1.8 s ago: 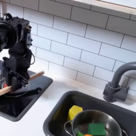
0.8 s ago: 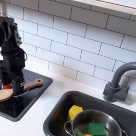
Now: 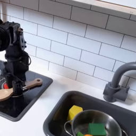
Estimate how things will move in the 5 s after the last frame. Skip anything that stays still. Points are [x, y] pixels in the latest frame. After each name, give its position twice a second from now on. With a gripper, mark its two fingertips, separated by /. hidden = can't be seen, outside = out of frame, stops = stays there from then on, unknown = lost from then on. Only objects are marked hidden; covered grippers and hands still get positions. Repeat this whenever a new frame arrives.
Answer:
wooden spoon: [17, 90] [14, 91] [7, 88] [4, 77] [7, 63] [9, 50] [11, 41] [13, 34] [15, 31] [16, 27] [17, 24]
gripper: [16, 88]/[20, 92] [15, 90]/[18, 92] [5, 91]/[8, 92] [2, 83]/[5, 84] [5, 66]/[9, 67] [8, 51]/[12, 52] [10, 42]/[14, 42] [14, 37]/[17, 37] [13, 34]/[17, 34] [15, 29]/[18, 29] [17, 26]/[20, 26]

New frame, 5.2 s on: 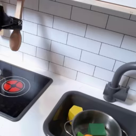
wooden spoon: [18, 23] [20, 21] [22, 19] [24, 18] [26, 20] [27, 20] [27, 19] [28, 19] [30, 20] [30, 19] [31, 18]
gripper: [17, 25]/[20, 25] [21, 23]/[24, 23] [22, 21]/[25, 21] [23, 21]/[26, 21] [26, 22]/[29, 22] [26, 23]/[29, 23] [26, 22]/[29, 22] [27, 22]/[30, 22] [29, 23]/[32, 23] [31, 24]/[34, 24] [30, 24]/[33, 24]

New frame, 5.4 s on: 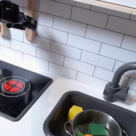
wooden spoon: [31, 17] [30, 18] [32, 20] [31, 19] [28, 17] [28, 17] [32, 20] [32, 19] [31, 19] [30, 18] [31, 19]
gripper: [27, 26]/[36, 26] [26, 26]/[38, 25] [16, 28]/[28, 29] [10, 45]/[23, 48] [3, 58]/[17, 62] outside/[6, 58] outside outside outside outside outside

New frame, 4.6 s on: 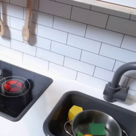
wooden spoon: [28, 17] [31, 19] [29, 18] [29, 18] [29, 18] [28, 17] [30, 18] stops

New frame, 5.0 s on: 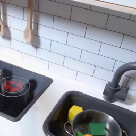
gripper: outside outside outside [26, 91]/[26, 91] [44, 97]/[49, 102] [55, 95]/[64, 108] [51, 105]/[58, 120] [43, 125]/outside [46, 128]/outside [48, 124]/outside [50, 123]/[57, 134]

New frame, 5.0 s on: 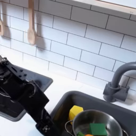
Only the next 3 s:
wooden spoon: [31, 19] [31, 19] [29, 18] [29, 18] [29, 18] [30, 18] [31, 19]
gripper: [50, 123]/[57, 134] [53, 122]/[59, 133] [59, 128]/outside [61, 127]/outside [62, 128]/outside [54, 129]/[58, 134] [46, 109]/[46, 109]

